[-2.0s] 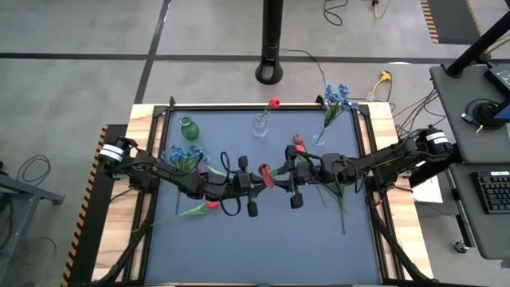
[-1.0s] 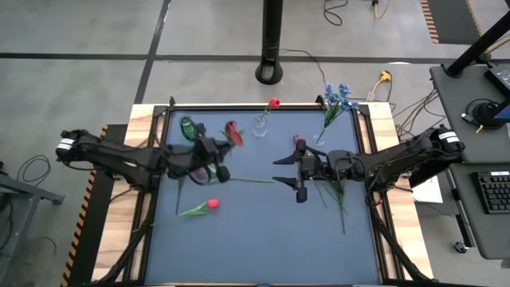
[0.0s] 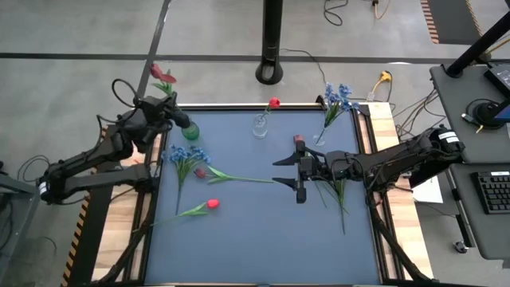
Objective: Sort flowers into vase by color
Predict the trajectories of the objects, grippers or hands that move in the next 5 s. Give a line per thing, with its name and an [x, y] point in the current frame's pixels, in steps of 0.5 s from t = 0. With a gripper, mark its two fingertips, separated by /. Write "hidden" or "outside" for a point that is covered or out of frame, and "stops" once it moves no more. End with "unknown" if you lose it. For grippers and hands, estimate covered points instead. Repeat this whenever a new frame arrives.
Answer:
dark red tulip with open petals: [168, 91] [171, 93] [174, 96] [175, 100] [180, 113] stops
robot's left gripper: [176, 93]/[176, 93] [177, 95]/[177, 95] [178, 98]/[178, 98] [177, 98]/[179, 98] [176, 103]/[186, 106] [169, 105]/[183, 111] [162, 111]/[176, 117] [150, 119]/[163, 125] [166, 110]/[174, 119] [194, 114]/[197, 129] [202, 164]/[208, 184]
robot's right gripper: [272, 177]/[273, 165] [272, 177]/[273, 164] [272, 177]/[273, 164] [272, 176]/[273, 164] [272, 176]/[273, 164] [272, 176]/[273, 164] [272, 176]/[273, 164] [273, 177]/[273, 166] [285, 177]/[288, 167] [307, 184]/[313, 177] [310, 185]/[316, 178]

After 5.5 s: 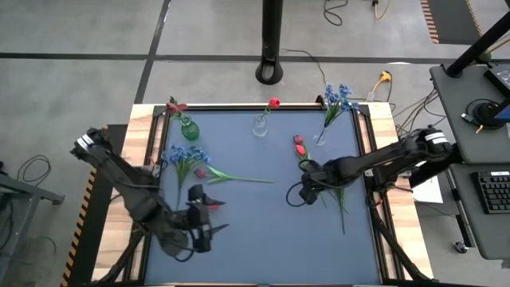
dark red tulip: [310, 169] [310, 169] [306, 170] [305, 169] [303, 166] [294, 176] [291, 180] [290, 181] [289, 181] [287, 179] [286, 178]
robot's left gripper: [225, 204]/[228, 223] [246, 194]/[250, 211] [254, 188]/[258, 205] [259, 198]/[260, 216] [260, 198]/[261, 215] [261, 197]/[261, 215] [261, 196]/[262, 213] [260, 196]/[261, 213] [259, 195]/[260, 213] [258, 194]/[259, 211] [258, 192]/[260, 208]
robot's right gripper: [308, 188]/[315, 181] [312, 187]/[319, 180] [314, 183]/[315, 182] [315, 182]/[315, 182] [315, 175]/[315, 175] [308, 184]/[308, 184] [305, 186]/[305, 186] [304, 188]/[306, 184] [288, 186]/[290, 179] [285, 182]/[287, 179] [287, 179]/[287, 179]

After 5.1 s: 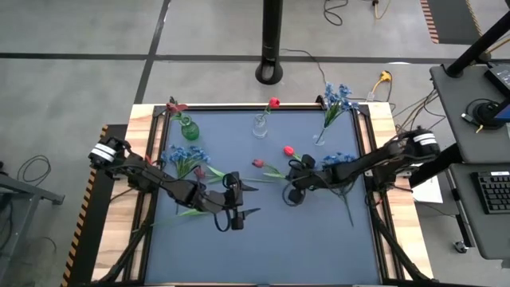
dark red tulip: [285, 178] [279, 179] [273, 180] [267, 181] [266, 182] [262, 181] [247, 169] [233, 157] [207, 136] [182, 114] [176, 108]
robot's left gripper: [258, 191]/[259, 208] [255, 186]/[257, 203] [276, 181]/[278, 198] [283, 178]/[286, 194] [281, 182]/[283, 190] [282, 184]/[282, 184] [280, 183]/[280, 183] [244, 152]/[244, 152] [201, 118]/[201, 118] [179, 100]/[179, 100] [178, 97]/[178, 97]
robot's right gripper: [286, 178]/[286, 178] [285, 174]/[285, 174] [280, 181]/[280, 181] [277, 185]/[277, 185] [277, 185]/[277, 185] [277, 185]/[277, 185] [278, 183]/[278, 174] [283, 171]/[284, 162] stops

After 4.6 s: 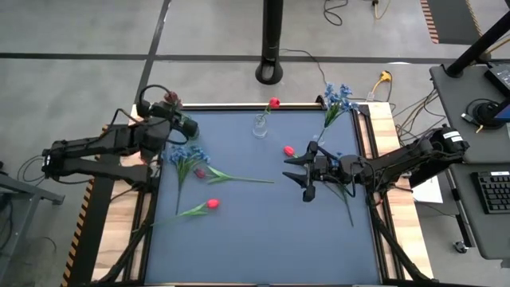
robot's left gripper: [180, 100]/[180, 100] [179, 97]/[179, 97] [179, 97]/[179, 97] [177, 97]/[180, 97] [176, 97]/[181, 98] [173, 96]/[183, 98] [179, 93]/[192, 98] [193, 97]/[203, 107] [199, 140]/[207, 155] [211, 185]/[214, 202] [223, 204]/[226, 219]
robot's right gripper: [283, 172]/[284, 162] [283, 172]/[284, 162] [282, 172]/[283, 162] [282, 172]/[283, 162] [282, 172]/[283, 162] [282, 172]/[283, 162] [282, 172]/[283, 162] [280, 174]/[282, 164] [288, 177]/[290, 169] [309, 177]/[314, 170] [338, 190]/[344, 184]

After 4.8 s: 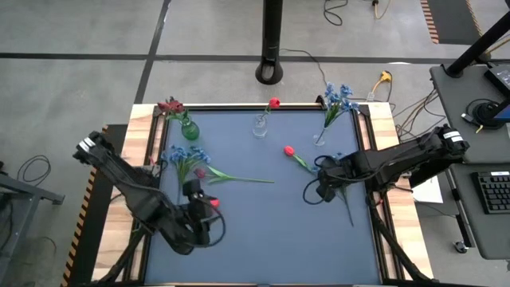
blue flower sprig: [341, 180] [341, 180] [341, 180] [340, 180] [334, 178] [316, 161] [309, 147] [337, 116] [336, 109] [336, 102] [335, 99]
robot's left gripper: [217, 200]/[220, 215] [228, 197]/[231, 211] [235, 194]/[237, 205] [236, 190]/[238, 201] [239, 188]/[242, 199] [244, 194]/[246, 205] [254, 198]/[255, 210] [248, 187]/[249, 199] [242, 177]/[244, 189] stops
robot's right gripper: [327, 185]/[333, 179] [342, 191]/[348, 186] [340, 188]/[347, 183] [339, 190]/[345, 186] [339, 187]/[339, 187] [316, 171]/[316, 171] [301, 153]/[301, 153] [322, 118]/[322, 118] [333, 102]/[333, 102] [332, 99]/[333, 99] [327, 102]/[332, 100]

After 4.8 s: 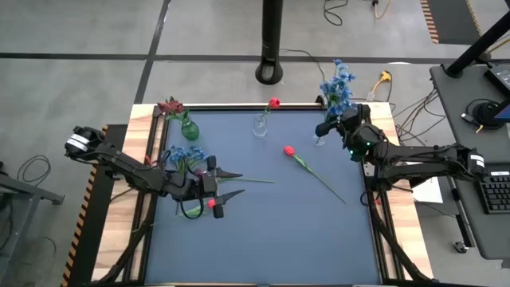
blue flower sprig: [335, 97] [335, 102] [334, 106] [333, 107] [333, 108] [333, 108] [337, 112] stops
robot's left gripper: [243, 177]/[244, 189] [242, 176]/[244, 189] [242, 176]/[244, 188] [242, 176]/[244, 188] [240, 176]/[243, 188] [239, 177]/[242, 188] [239, 177]/[242, 188] [239, 177]/[242, 188] [227, 184]/[230, 195] [210, 202]/[213, 213] [187, 211]/[191, 220]
robot's right gripper: [328, 101]/[331, 100] [327, 103]/[334, 101] [325, 108]/[336, 104] [325, 111]/[338, 106] [326, 114]/[339, 109] [328, 118]/[340, 113] [330, 114]/[343, 109] [335, 107]/[348, 101] [337, 103]/[349, 97] [331, 113]/[340, 105] [329, 117]/[338, 109]

